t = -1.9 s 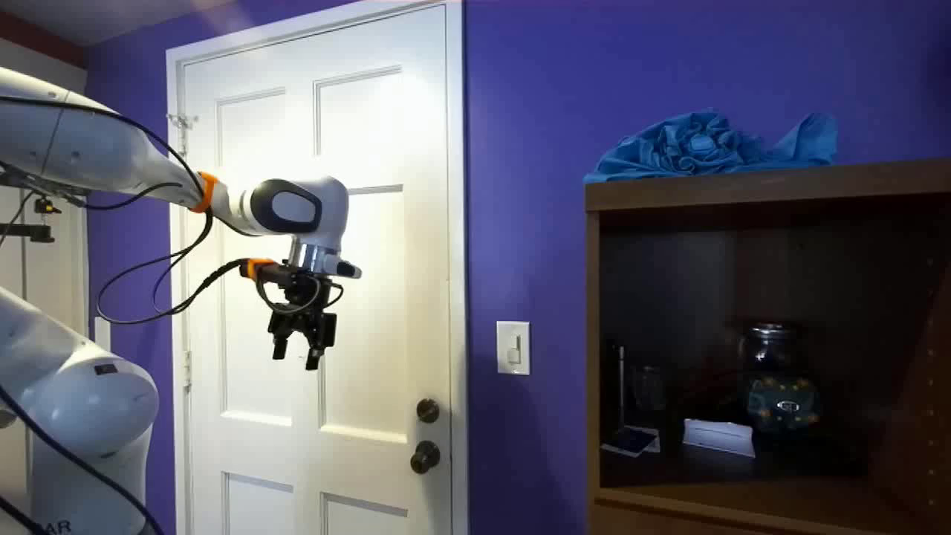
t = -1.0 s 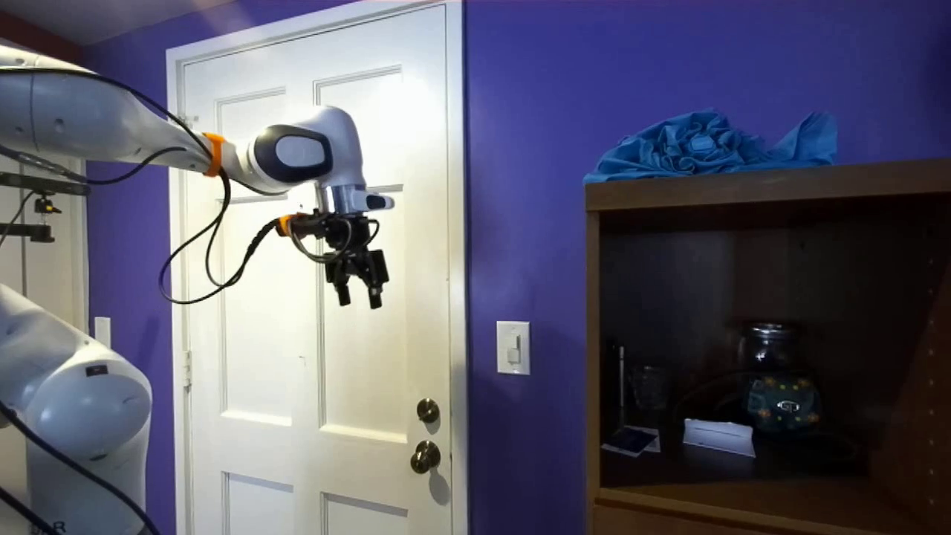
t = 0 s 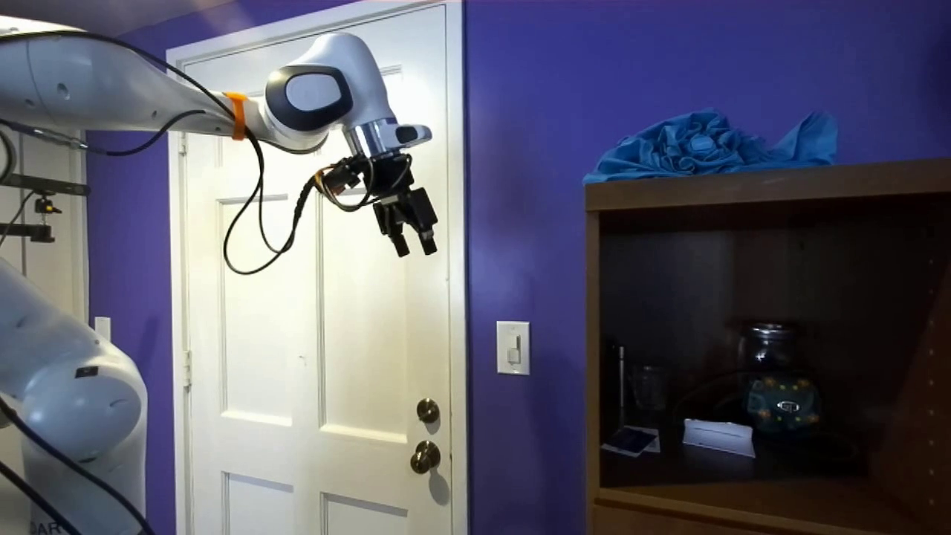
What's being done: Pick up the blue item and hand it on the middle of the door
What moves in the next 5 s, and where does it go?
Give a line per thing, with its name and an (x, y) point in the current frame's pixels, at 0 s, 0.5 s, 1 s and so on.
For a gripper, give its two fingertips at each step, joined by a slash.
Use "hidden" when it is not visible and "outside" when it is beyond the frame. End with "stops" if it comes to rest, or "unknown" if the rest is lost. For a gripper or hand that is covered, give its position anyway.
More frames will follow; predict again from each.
blue folding umbrella: (709, 150) (709, 150) (709, 150) (709, 150) (709, 150) (709, 150) (709, 150) (709, 150) (687, 156) (663, 162) (639, 168)
gripper: (434, 251)/(409, 254) (478, 193)/(442, 216) (532, 143)/(486, 176) (553, 126)/(506, 159) (574, 112)/(527, 149) (632, 93)/(582, 140) (661, 114)/(605, 156) (698, 127)/(637, 171) (705, 153)/(642, 190) (682, 175)/(649, 193) (635, 184)/(629, 186)

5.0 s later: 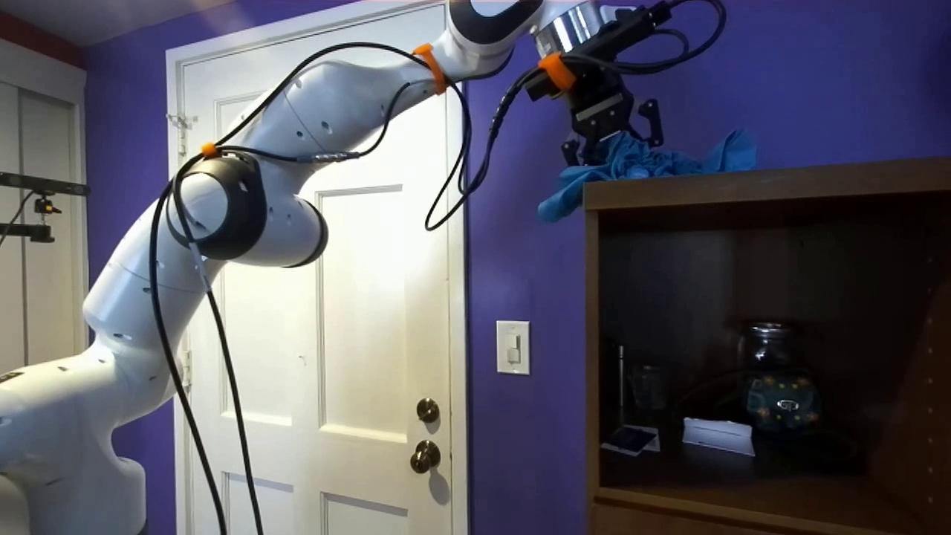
blue folding umbrella: (639, 168) (649, 166) (649, 165) (649, 164) (651, 165) (639, 171) (627, 177) (607, 184) (585, 190) (590, 186) (606, 180)
gripper: (635, 184)/(629, 186) (653, 182)/(619, 196) (659, 146)/(598, 175) (674, 123)/(614, 159) (684, 159)/(624, 187) (668, 181)/(625, 198) (648, 191)/(635, 196) (626, 186)/(626, 186) (605, 173)/(605, 173) (594, 161)/(594, 161) (628, 139)/(628, 139)

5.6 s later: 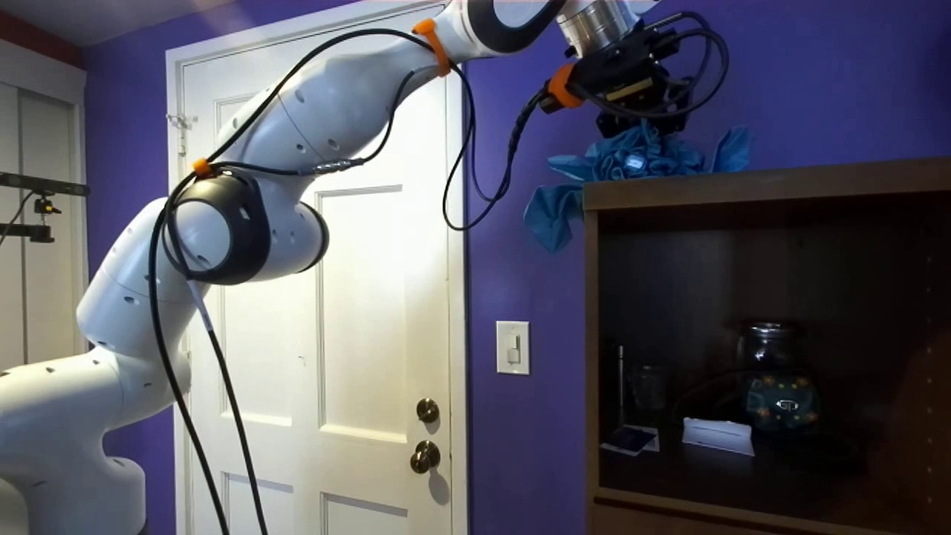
blue folding umbrella: (626, 172) (630, 172) (629, 174) (625, 178) (624, 180) (616, 176) (607, 172) (595, 170) (566, 173) (537, 175) (517, 181)
gripper: (667, 156)/(667, 156) (680, 148)/(653, 155) (682, 137)/(627, 153) (662, 170)/(607, 183) (664, 185)/(613, 202) (651, 195)/(625, 204) (636, 199)/(629, 202) (605, 175)/(601, 176) (559, 167)/(556, 168) (532, 180)/(529, 181) (533, 181)/(530, 182)

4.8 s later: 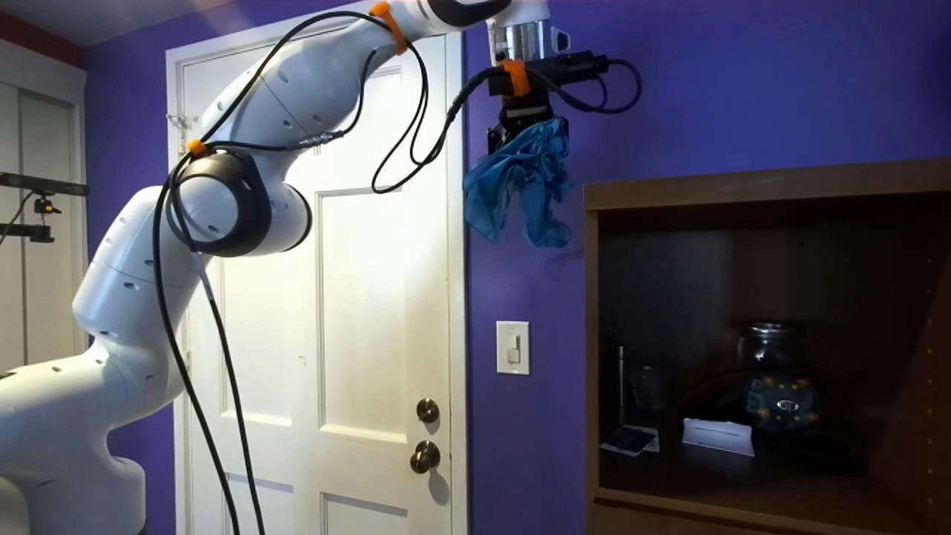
blue folding umbrella: (520, 177) (513, 187) (505, 196) (523, 176) (455, 186) (444, 210) (434, 235) (419, 255) (395, 267) (377, 287) (359, 306)
gripper: (533, 181)/(530, 182) (523, 188)/(520, 189) (516, 197)/(513, 197) (541, 177)/(538, 177) (477, 192)/(475, 192) (445, 207)/(442, 206) (451, 235)/(448, 234) (434, 262)/(431, 260) (409, 271)/(407, 270) (405, 278)/(403, 277) (378, 302)/(376, 301)

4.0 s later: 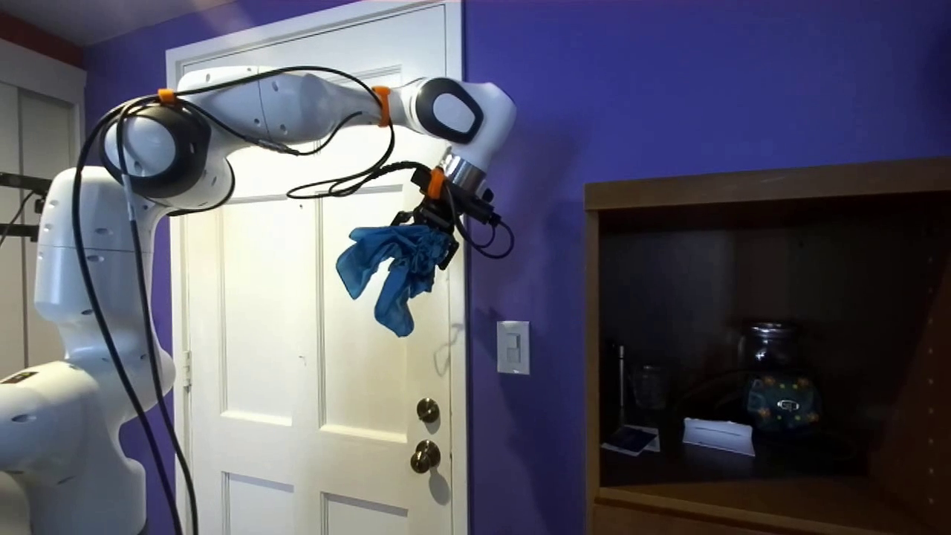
blue folding umbrella: (395, 267) (377, 287) (359, 306) (341, 326) (331, 345) (325, 350) (323, 359) (321, 367) stops
gripper: (409, 271)/(407, 270) (405, 278)/(403, 277) (378, 302)/(376, 301) (349, 331)/(347, 329) (337, 350)/(335, 348) (329, 354)/(327, 353) (328, 358)/(327, 356) (324, 367)/(323, 365) stops

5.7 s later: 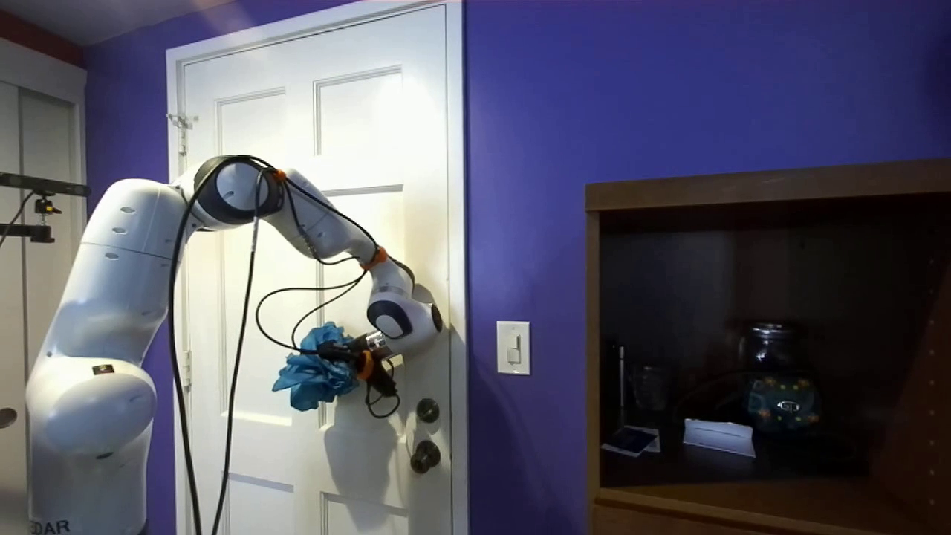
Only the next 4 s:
blue folding umbrella: (316, 370) (317, 377) (316, 392) (318, 405) (321, 412) (301, 460) (256, 471) (297, 486) (281, 477)
gripper: (321, 372)/(320, 371) (323, 380)/(321, 379) (324, 394)/(322, 393) (327, 409)/(326, 408) (330, 417)/(328, 415) (339, 418)/(323, 405) (354, 399)/(325, 380) (361, 372)/(329, 356) (361, 350)/(326, 336)

